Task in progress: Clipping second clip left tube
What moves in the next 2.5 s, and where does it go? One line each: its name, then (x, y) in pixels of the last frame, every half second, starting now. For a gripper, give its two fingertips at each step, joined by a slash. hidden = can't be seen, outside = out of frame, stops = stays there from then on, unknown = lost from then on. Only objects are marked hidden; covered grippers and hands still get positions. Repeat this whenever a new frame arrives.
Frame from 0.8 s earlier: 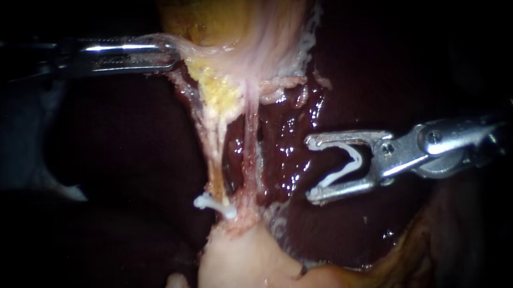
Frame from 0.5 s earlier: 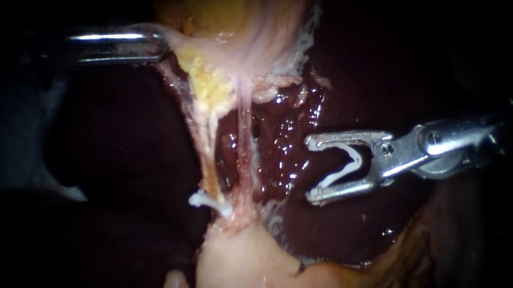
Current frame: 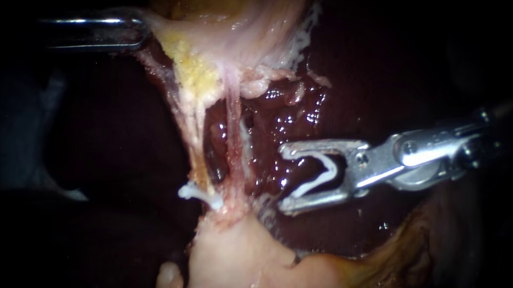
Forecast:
white surgical clip: (311, 174) (251, 178) (222, 186) (195, 209) (186, 214) (182, 213)
left gripper: (147, 26)/(146, 42) (149, 33)/(147, 48) stops
right gripper: (281, 150)/(281, 207) (225, 158)/(220, 207) (201, 164)/(193, 214) (170, 188)/(168, 238) (159, 200)/(159, 235) (154, 209)/(155, 225)

